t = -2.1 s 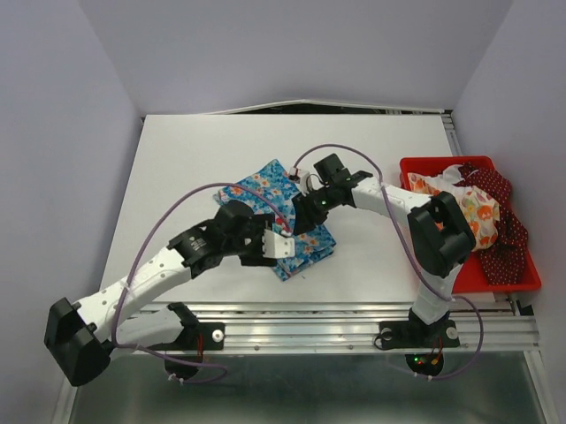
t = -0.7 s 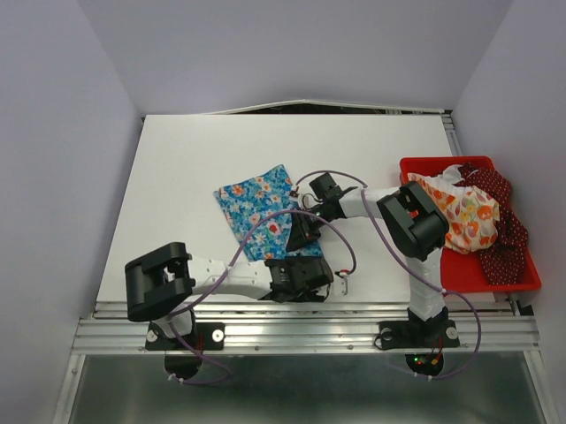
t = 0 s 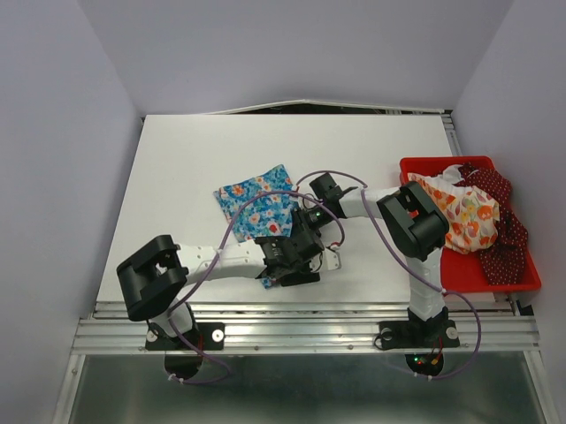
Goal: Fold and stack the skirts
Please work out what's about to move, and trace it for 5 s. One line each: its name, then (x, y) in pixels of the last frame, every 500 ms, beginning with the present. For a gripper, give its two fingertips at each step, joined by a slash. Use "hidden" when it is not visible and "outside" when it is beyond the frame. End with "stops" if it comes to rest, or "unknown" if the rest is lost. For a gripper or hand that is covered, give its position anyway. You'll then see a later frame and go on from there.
blue floral skirt: (270, 223) (270, 223) (270, 223) (273, 233) (273, 239) (273, 239) (276, 247) (277, 247) (277, 244) (279, 245) (279, 248)
robot's left gripper: (290, 251)/(294, 275) (295, 265)/(297, 281) (296, 271)/(296, 271) (293, 279)/(293, 279) (288, 283)/(288, 297) (288, 285)/(288, 289) (291, 290)/(290, 304) (291, 295)/(291, 297) (286, 275)/(286, 278) (289, 285)/(289, 287) (288, 284)/(287, 305)
robot's right gripper: (288, 251)/(290, 251) (288, 251)/(290, 251) (289, 251)/(290, 251) (277, 225)/(287, 221) (278, 232)/(285, 229) (279, 233)/(285, 230) (285, 242)/(289, 239) (286, 246)/(290, 243) (282, 239)/(287, 237) (277, 224)/(286, 219) (279, 235)/(285, 232)

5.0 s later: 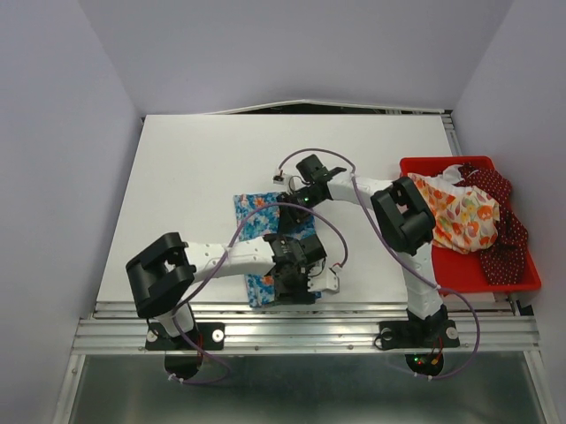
blue floral skirt: (279, 248) (277, 254) (278, 255) (280, 258) (283, 261) (285, 263) (286, 262) (286, 260) (285, 260) (284, 257) (285, 262)
robot's left gripper: (288, 284)/(287, 305) (293, 289)/(292, 311) (293, 297)/(293, 301) (296, 300)/(296, 302) (303, 293)/(303, 294) (296, 283)/(295, 285) (296, 283)/(295, 284) (298, 280)/(298, 282) (292, 259)/(292, 261) (291, 236)/(289, 241) (291, 213)/(287, 232)
robot's right gripper: (279, 235)/(285, 232) (281, 241)/(285, 238) (281, 242)/(285, 240) (285, 246)/(289, 244) (270, 241)/(275, 238) (260, 267)/(263, 265) (255, 213)/(261, 210) (278, 207)/(284, 204) (275, 232)/(278, 230) stops

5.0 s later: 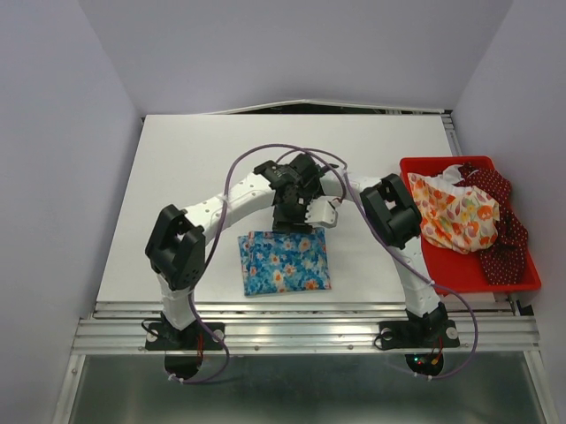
blue floral skirt: (285, 262) (286, 262) (287, 261) (269, 261) (222, 263) (175, 265) (152, 267) (143, 258) (147, 240) (149, 234) (149, 234)
robot's left gripper: (291, 213)/(287, 232) (281, 229)/(286, 245) (287, 243)/(299, 257) (291, 243)/(303, 253) (216, 231)/(231, 243) (175, 257)/(189, 272) (151, 257)/(163, 272) (145, 247)/(155, 261) (152, 228)/(162, 242) (142, 148)/(159, 168) (125, 133)/(164, 149)
robot's right gripper: (274, 235)/(276, 233) (273, 234)/(276, 232) (282, 185)/(296, 185) (322, 150)/(344, 150) (323, 163)/(344, 162) (329, 180)/(351, 179) (331, 182)/(352, 180) (332, 180)/(354, 178) (333, 181)/(355, 179) (337, 175)/(360, 170) (396, 169)/(427, 164)

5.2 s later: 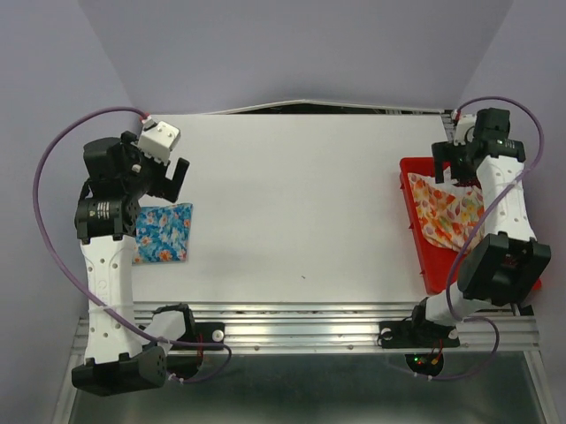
orange floral skirt: (455, 212) (455, 214) (447, 170) (385, 167) (337, 204) (325, 215) (320, 216) (315, 214) (290, 208) stops
robot's left gripper: (148, 159)/(181, 176) (164, 166)/(193, 183) (165, 150)/(194, 165) (168, 137)/(197, 150) (185, 162)/(208, 177) (206, 174)/(224, 187) (247, 207)/(257, 218) (268, 239)/(271, 248) (220, 184)/(226, 193) (265, 214)/(263, 242) (279, 252)/(273, 278)
robot's right gripper: (437, 180)/(470, 175) (457, 211)/(464, 208) (478, 101)/(478, 101) (345, 108)/(345, 108) (315, 195)/(315, 195) (283, 208)/(292, 202) (346, 176)/(361, 169) (361, 197)/(369, 192) (344, 214)/(350, 213) (347, 205)/(358, 203) (356, 207)/(370, 202)

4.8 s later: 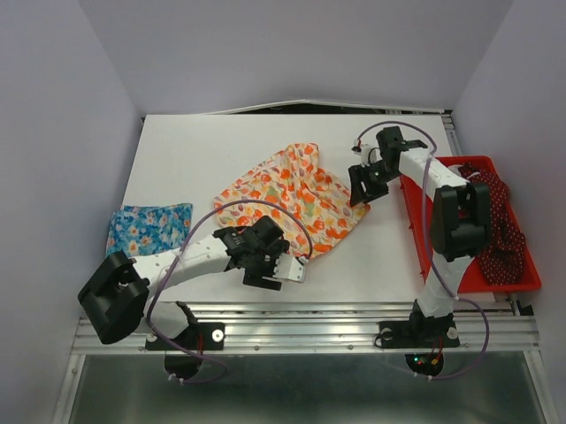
orange floral skirt: (291, 208) (291, 208) (291, 207) (287, 198) (272, 191) (264, 188) (263, 184) (263, 156) (272, 141) (279, 130) (279, 133)
robot's left gripper: (269, 254)/(263, 279) (295, 247)/(288, 273) (301, 254)/(297, 266) (279, 201)/(279, 201) (252, 186)/(252, 186) (249, 179)/(249, 179) (243, 178)/(243, 178) (224, 139)/(224, 139) (214, 122)/(214, 122) (224, 63)/(224, 63) (231, 106)/(231, 106)
robot's right gripper: (351, 205)/(364, 202) (364, 205)/(381, 198) (377, 214)/(394, 208) (371, 213)/(385, 206) (364, 216)/(376, 203) (330, 220)/(342, 204) (333, 207)/(339, 203) (350, 124)/(350, 124) (348, 84)/(348, 84) (357, 57)/(357, 57) (361, 87)/(361, 87)

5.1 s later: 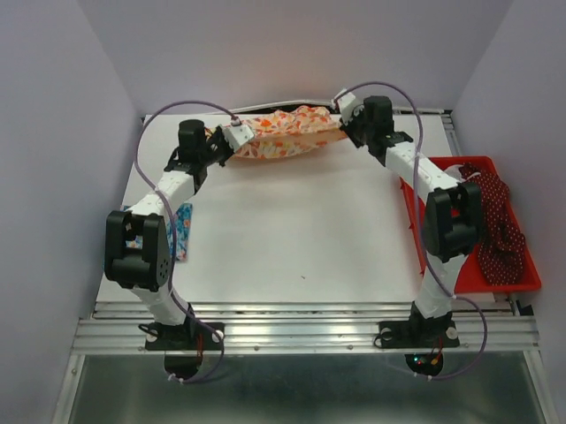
orange floral skirt: (279, 133) (299, 190) (299, 190) (299, 194) (302, 206) (307, 216) (306, 217) (298, 217) (291, 217) stops
robot's left gripper: (235, 142)/(235, 142) (225, 193)/(230, 224) (265, 216)/(268, 230) (256, 221)/(259, 229) (219, 160)/(230, 170) (245, 196)/(253, 204) (237, 175)/(246, 182) (235, 192)/(243, 211) (242, 264)/(242, 286) (244, 277)/(242, 289) (243, 279)/(243, 279)
robot's right gripper: (357, 130)/(357, 130) (363, 206)/(376, 184) (354, 186)/(360, 180) (360, 204)/(365, 200) (315, 233)/(318, 227) (349, 198)/(355, 194) (343, 242)/(348, 237) (349, 248)/(354, 232) (361, 279)/(362, 262) (357, 275)/(357, 264) (358, 270)/(358, 270)

